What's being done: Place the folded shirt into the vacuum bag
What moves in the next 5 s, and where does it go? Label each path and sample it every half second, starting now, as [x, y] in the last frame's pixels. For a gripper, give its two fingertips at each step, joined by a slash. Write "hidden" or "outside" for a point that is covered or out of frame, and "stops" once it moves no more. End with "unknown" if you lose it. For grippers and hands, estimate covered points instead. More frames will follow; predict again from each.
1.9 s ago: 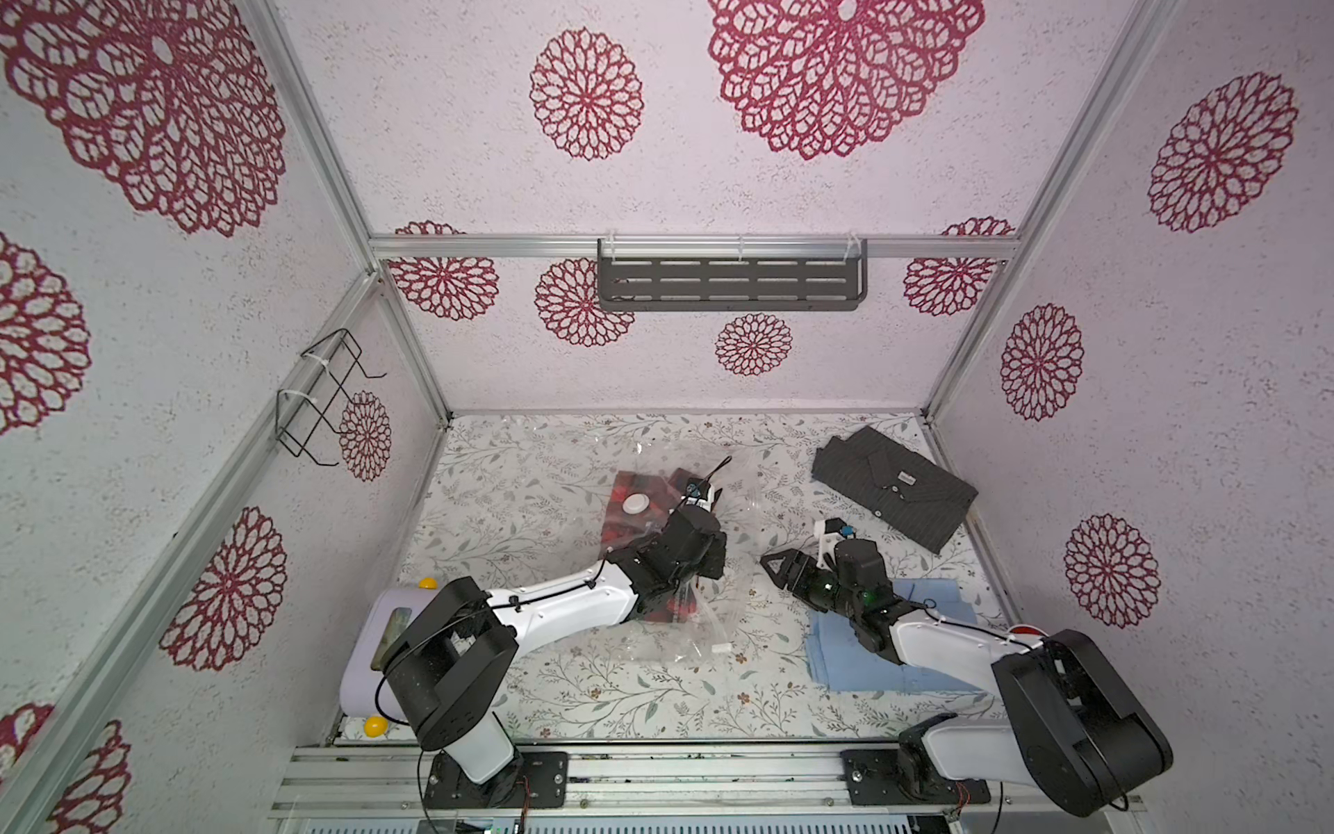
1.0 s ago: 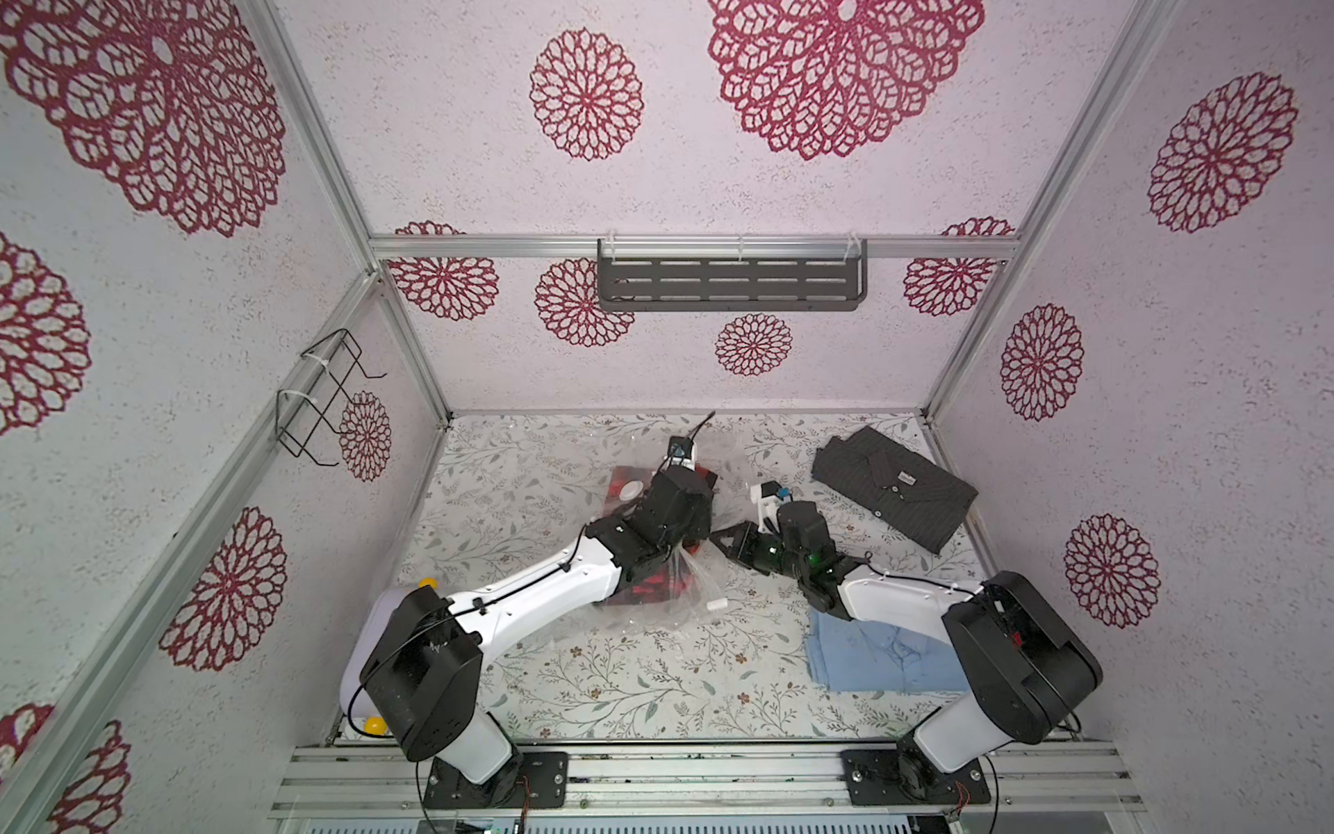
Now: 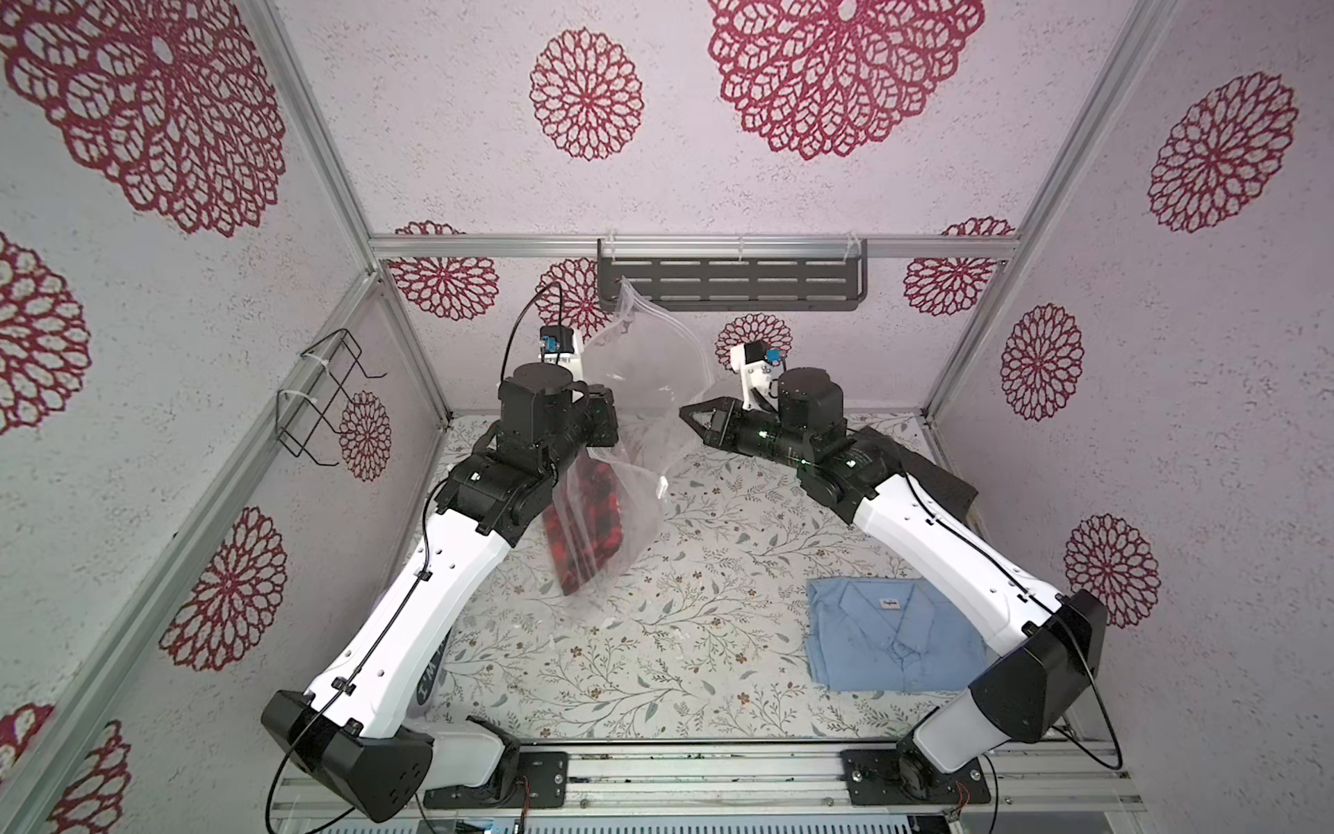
clear plastic vacuum bag: [621, 455] [613, 450] [626, 486] [640, 522] [645, 550] [613, 542] [572, 524] [594, 525] [600, 544] stops
red plaid folded shirt: [588, 515] [596, 519] [583, 539] [569, 559] [554, 571] [527, 551] [480, 538] stops
robot's left gripper: [599, 390]/[601, 390] [585, 328]/[587, 328] [572, 318]/[574, 318] [637, 359]/[638, 359] [733, 420]/[734, 420] [713, 423]/[714, 423] [666, 427]/[667, 427] [721, 452]/[723, 453] [731, 520]/[733, 520] [722, 546]/[723, 547] [716, 544]/[717, 544]
robot's right gripper: [684, 409]/[685, 409] [685, 388]/[686, 388] [698, 354]/[699, 354] [753, 481]/[754, 481] [776, 571]/[776, 571] [716, 578]/[717, 579] [664, 577]/[668, 578] [788, 552]/[817, 569] [808, 575]/[847, 601] [834, 575]/[867, 603] [816, 572]/[839, 587]

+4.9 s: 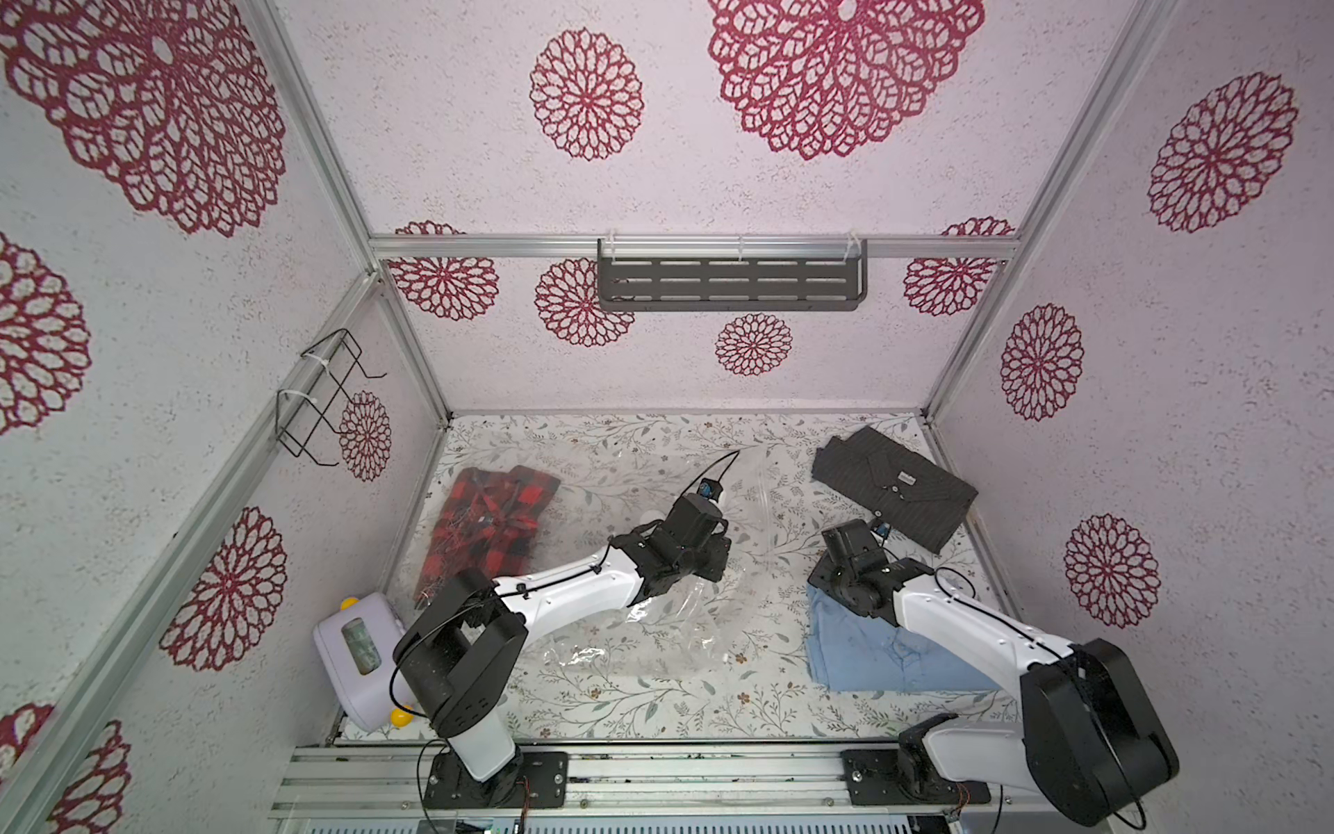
light blue folded shirt: [896, 634] [894, 634] [894, 634] [891, 632] [861, 625] [853, 626] [853, 628] [841, 631] [836, 632] [833, 628] [837, 620]
robot's right gripper: [820, 570]/[846, 587] [775, 596]/[791, 602] [812, 567]/[836, 581] [814, 581]/[827, 587] [773, 598]/[774, 599] [804, 555]/[845, 568] [821, 548]/[867, 574] [805, 554]/[841, 570] [797, 562]/[838, 574] [806, 561]/[821, 564] [817, 563]/[821, 563]

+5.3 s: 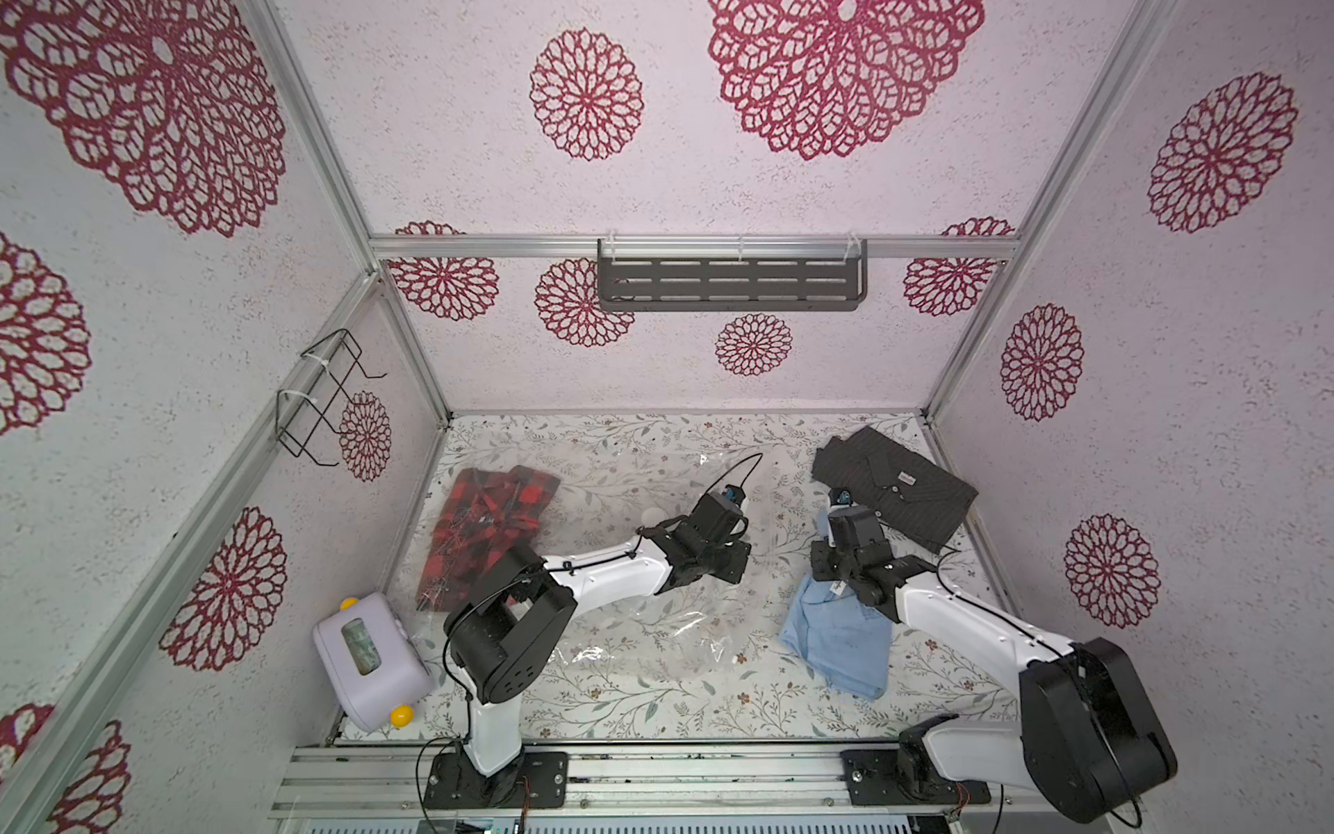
light blue folded shirt: [840, 615] [837, 605] [832, 611] [826, 616] [822, 610] [814, 606] [807, 601] [803, 593] [799, 591] [790, 587] [769, 576]
robot's left gripper: [740, 556]/[741, 556] [765, 573]/[766, 574] [763, 567]/[764, 567] [766, 557]/[767, 557] [765, 556]/[766, 557] [765, 549]/[766, 549] [775, 552]/[776, 552] [769, 555]/[770, 555] [773, 550]/[774, 551] [769, 564]/[771, 565] [771, 564]/[773, 564]
robot's right gripper: [827, 547]/[831, 547] [813, 533]/[817, 533] [805, 542]/[808, 542] [781, 567]/[784, 567] [779, 568]/[781, 569] [774, 555]/[777, 556] [763, 539]/[766, 540] [772, 538]/[803, 548] [830, 573]/[864, 592] [827, 599]/[829, 601] [803, 583]/[804, 584]

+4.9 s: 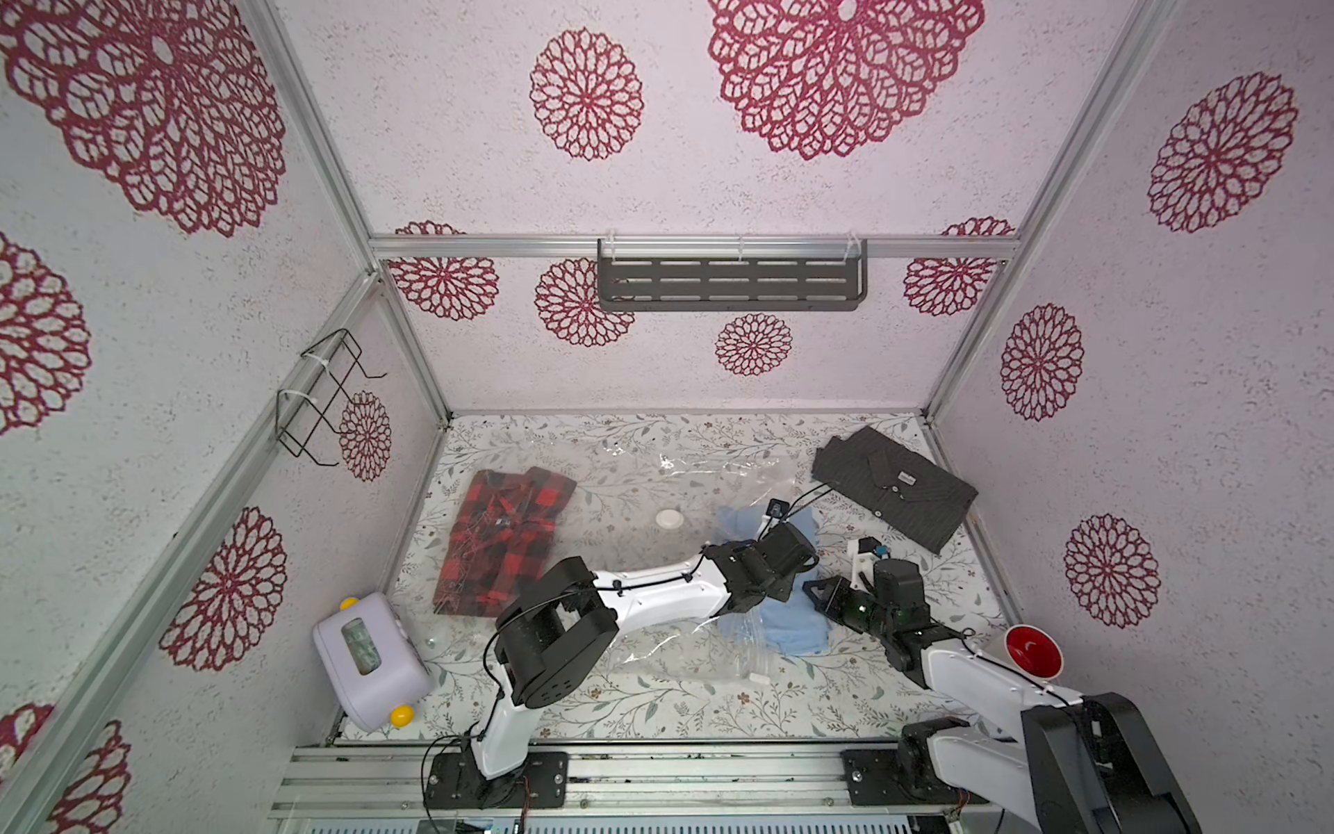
light blue folded shirt: [773, 580] [759, 568] [750, 560] [747, 557] [749, 557] [761, 563] [761, 565] [744, 563] [730, 555] [714, 551] [698, 548]
robot's right gripper: [805, 586]/[807, 587] [792, 574]/[793, 575] [775, 568]/[776, 570] [765, 562]/[766, 563] [761, 561]/[763, 563] [801, 574]/[802, 575] [790, 566]/[792, 567] [766, 577]/[768, 578] [751, 568]/[752, 570] [729, 568]/[730, 569] [708, 563]/[709, 564]

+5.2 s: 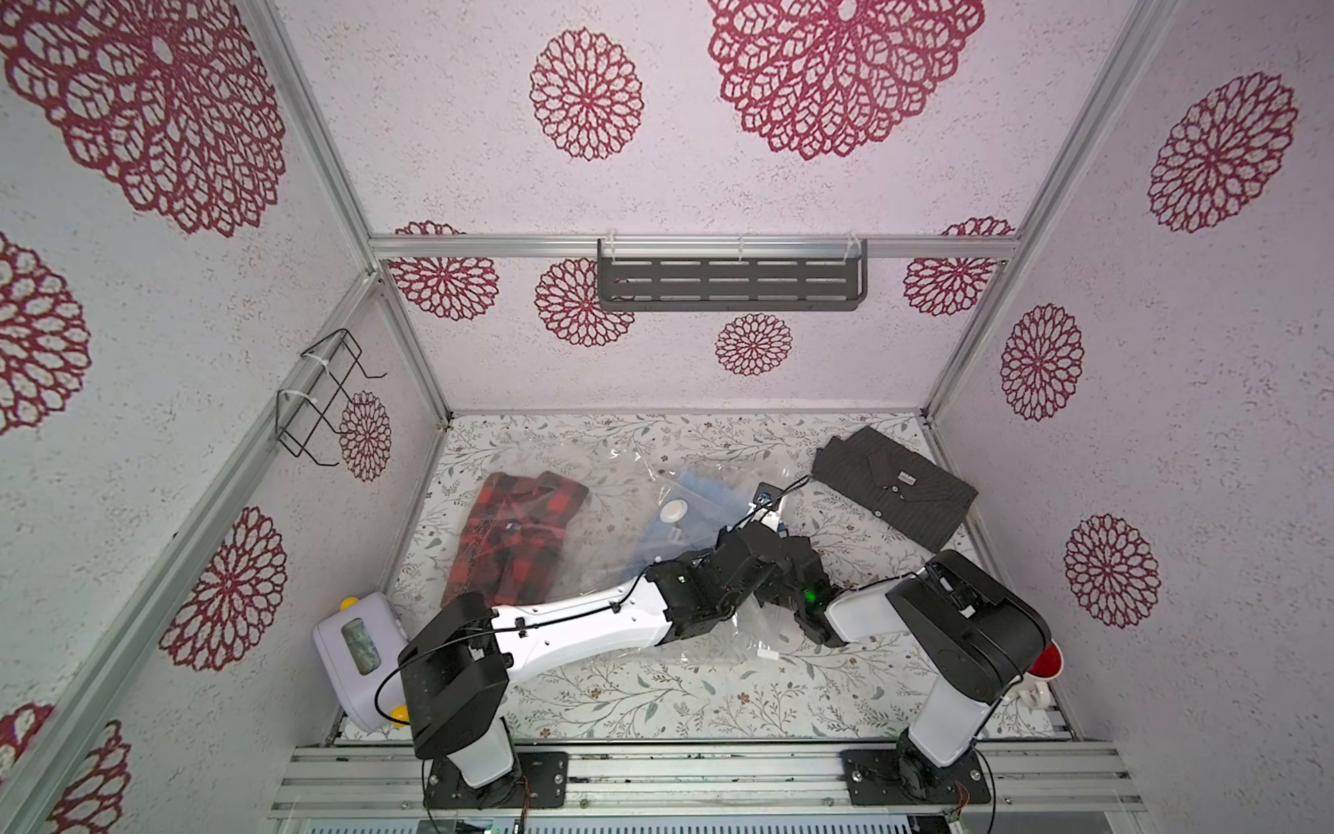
light blue folded shirt: [692, 546] [683, 552] [673, 558] [669, 561] [645, 561] [625, 560] stops
robot's left gripper: [775, 534]/[776, 535] [781, 532]/[782, 533] [783, 534]/[784, 535] [775, 522]/[777, 523] [782, 530]/[784, 531] [784, 531]/[785, 532] [770, 532]/[772, 532] [756, 534]/[757, 535] [694, 485]/[695, 485] [684, 474]/[686, 474] [679, 482]/[680, 482]
robot's right gripper: [707, 567]/[708, 568] [699, 571]/[701, 572] [678, 576]/[680, 577] [680, 594]/[681, 594] [652, 577]/[653, 578] [631, 569]/[633, 570] [690, 572]/[707, 581] [781, 548]/[800, 561] [818, 513]/[841, 534] [803, 444]/[826, 470] [799, 420]/[821, 448]

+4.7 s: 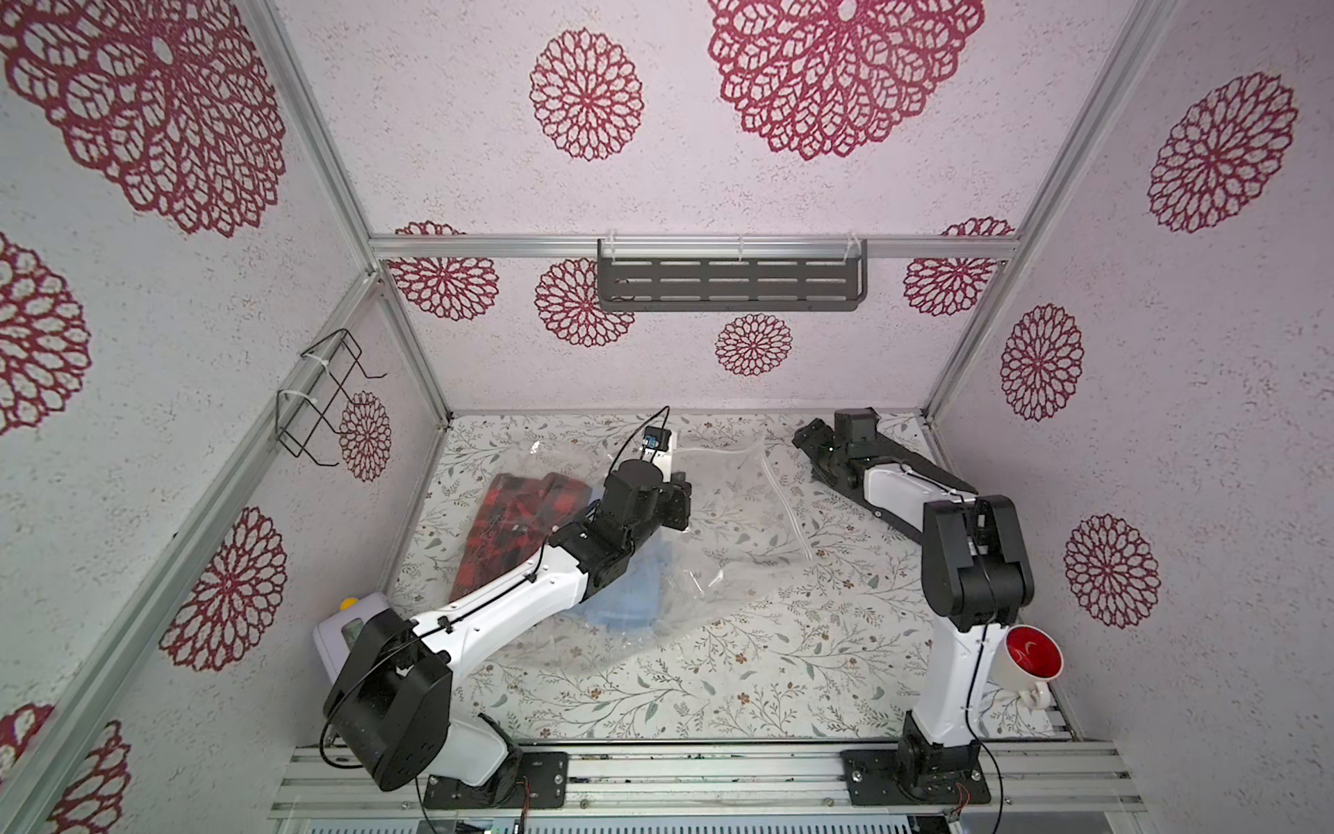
dark grey folded shirt: [894, 486] [894, 486] [894, 486] [894, 486] [894, 486] [894, 486] [892, 484] [870, 479] [843, 474] [831, 473] [825, 471]
robot's left gripper: [681, 476]/[682, 476] [678, 483]/[679, 484] [678, 485]/[679, 485] [674, 486]/[675, 486] [672, 486]/[673, 486] [669, 487]/[670, 488] [668, 487]/[669, 487] [670, 492]/[671, 492] [666, 496]/[667, 496] [658, 497]/[659, 497] [654, 499]/[656, 499]
robot's right gripper: [801, 429]/[824, 457] [797, 420]/[820, 447] [782, 425]/[810, 447] [791, 416]/[816, 440] [793, 443]/[818, 465] [804, 453]/[823, 470] [815, 464]/[817, 465] [792, 471]/[793, 472] [769, 478]/[770, 478] [733, 475]/[772, 475] [740, 379]/[791, 381]

